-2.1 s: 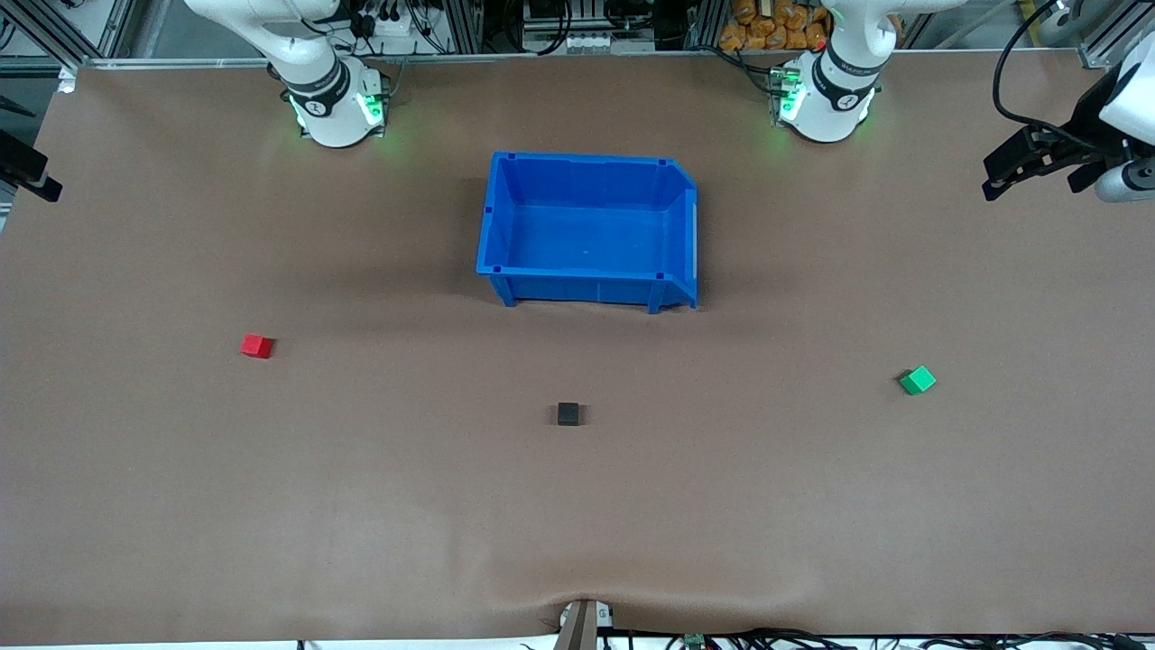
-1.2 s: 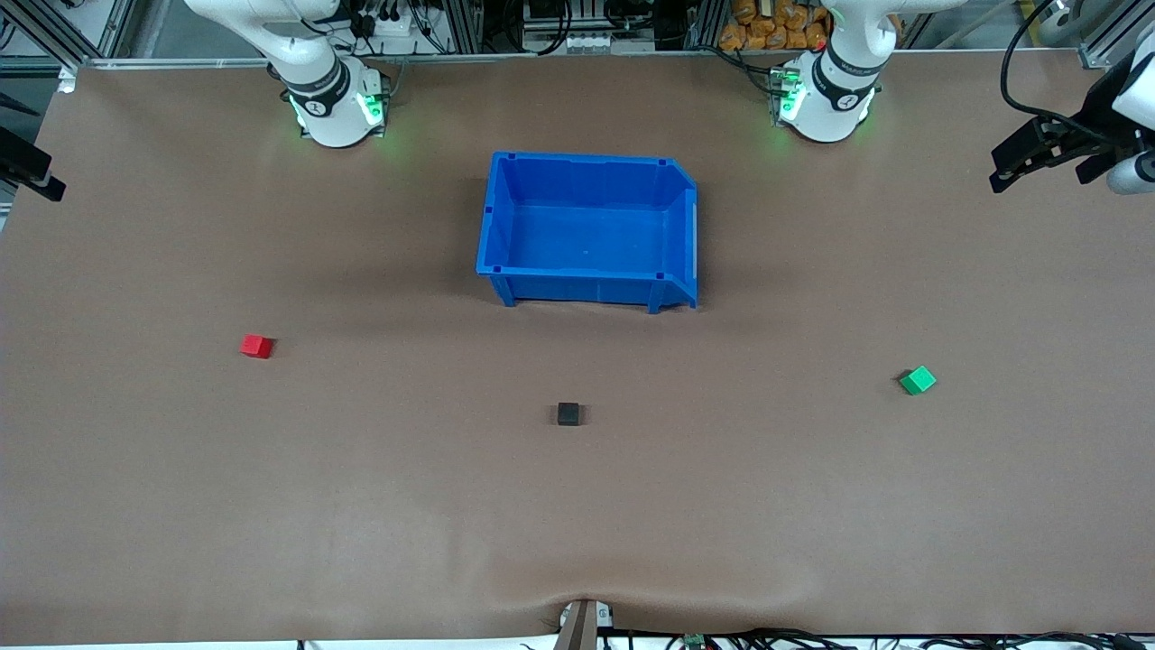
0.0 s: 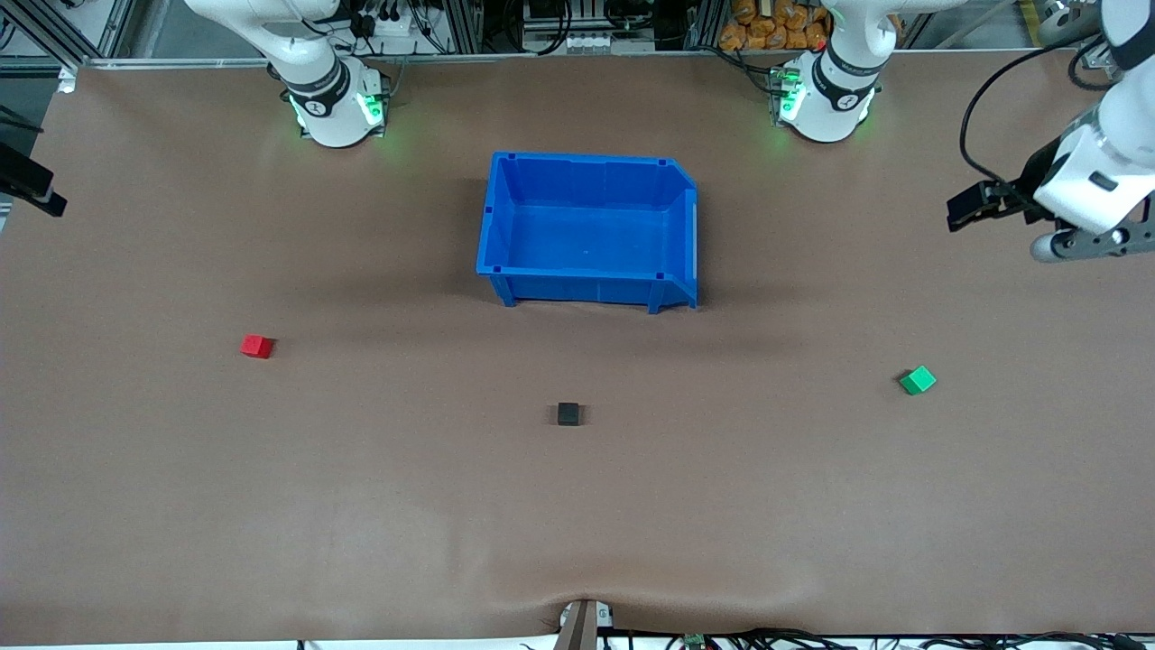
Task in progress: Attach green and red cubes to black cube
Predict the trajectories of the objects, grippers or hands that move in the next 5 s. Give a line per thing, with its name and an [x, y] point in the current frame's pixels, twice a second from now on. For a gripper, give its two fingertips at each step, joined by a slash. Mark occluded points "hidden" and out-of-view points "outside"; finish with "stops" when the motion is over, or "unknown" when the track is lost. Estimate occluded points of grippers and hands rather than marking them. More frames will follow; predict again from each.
red cube: [258, 347] [258, 347] [258, 347] [258, 347] [258, 347] [258, 347] [258, 348] [299, 373] [388, 406] [491, 432] [529, 428]
green cube: [919, 381] [919, 381] [919, 381] [919, 381] [919, 381] [919, 381] [915, 383] [903, 390] [861, 398] [802, 405] [759, 404]
robot's left gripper: [956, 231]/[1027, 221] [939, 275]/[1001, 263] [915, 324]/[964, 304] [903, 356]/[945, 333] [928, 386]/[963, 360] [921, 396]/[948, 371] [919, 392]/[932, 380] [913, 398]/[925, 384] [876, 412]/[885, 395] [813, 416]/[817, 396] [744, 414]/[746, 393]
robot's right gripper: outside/[62, 214] [23, 261]/[99, 268] [86, 309]/[147, 318] [164, 359]/[213, 367] [213, 354]/[254, 362] [237, 352]/[265, 358] [247, 349]/[264, 355] [276, 366]/[288, 382] [392, 420]/[392, 443] [502, 435]/[497, 455] [532, 416]/[530, 437]

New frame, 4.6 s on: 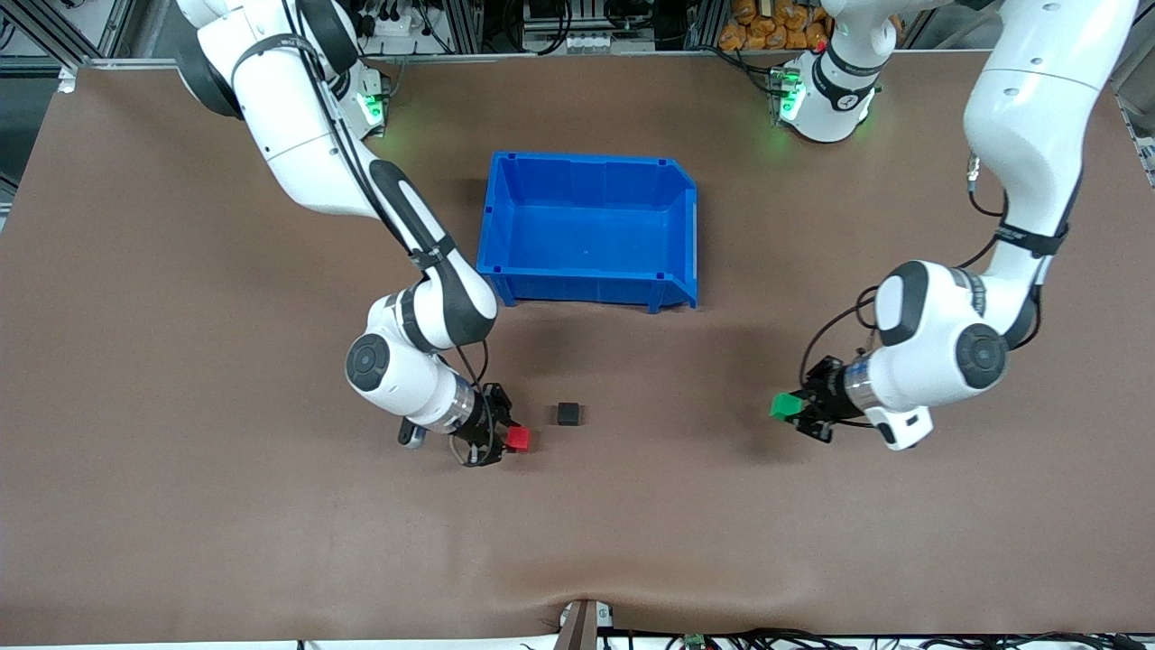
red cube: [516, 439] [533, 425] [550, 412] stops
green cube: [787, 406] [750, 404] [713, 401] [680, 394] [647, 410] [625, 413] [603, 416] [598, 419] [599, 421] [594, 416] [588, 411]
robot's left gripper: [795, 417]/[799, 396] [734, 412]/[735, 392] [719, 411]/[720, 390] [687, 402]/[686, 381] [654, 417]/[652, 396] [618, 420]/[618, 401] [608, 426]/[608, 407] [607, 428]/[607, 408] [607, 428]/[606, 408] [602, 424]/[601, 404] [595, 418]/[593, 399]
robot's right gripper: [514, 430]/[510, 451] [536, 412]/[534, 432] [549, 401]/[546, 423] [525, 405]/[518, 454] [395, 404]/[404, 457] [229, 377]/[267, 422] [42, 280]/[113, 297] [39, 248]/[110, 252] outside/[64, 230] outside/[60, 215] outside/[68, 212]

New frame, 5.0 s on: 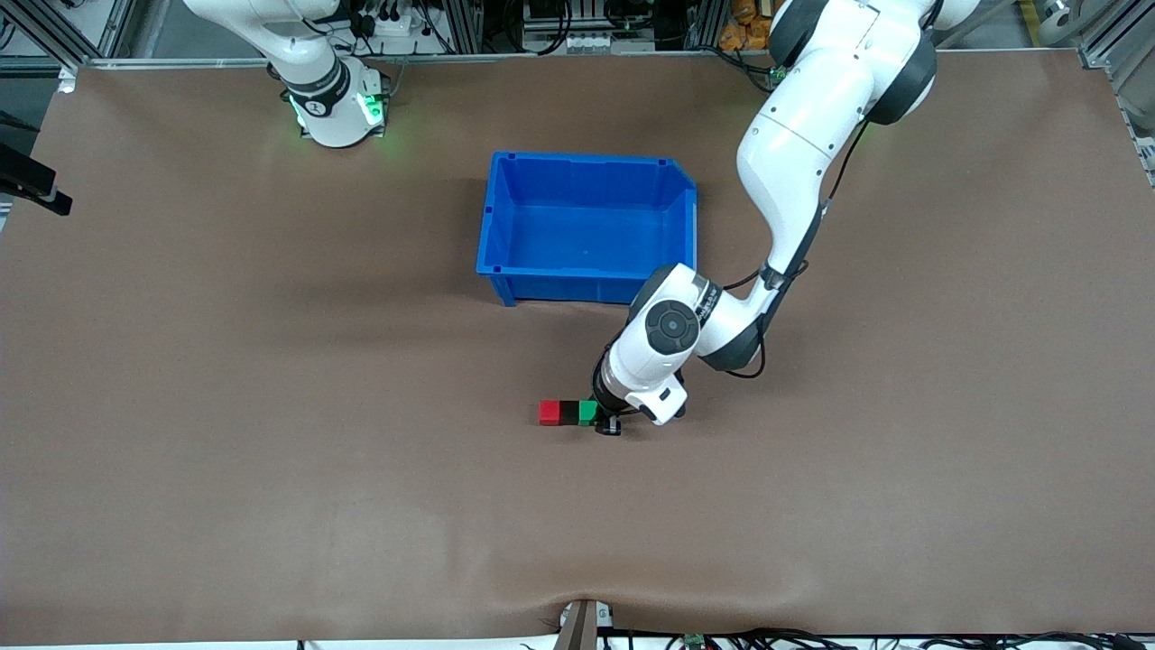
robot's left gripper: [595, 418]/[594, 399] [597, 413]/[596, 393] [601, 414]/[599, 381] [626, 413]/[634, 360] [682, 384]/[705, 329] [789, 336]/[831, 287] [888, 291]/[951, 259] [956, 249]/[1030, 231] [972, 218]/[1050, 205] [980, 178]/[1062, 168] [982, 174]/[1065, 164]
robot's right gripper: outside/[68, 212] outside/[67, 211] outside/[68, 211] outside/[71, 209] outside/[74, 209] outside/[76, 209] [5, 221]/[80, 218] [12, 237]/[85, 236] stops

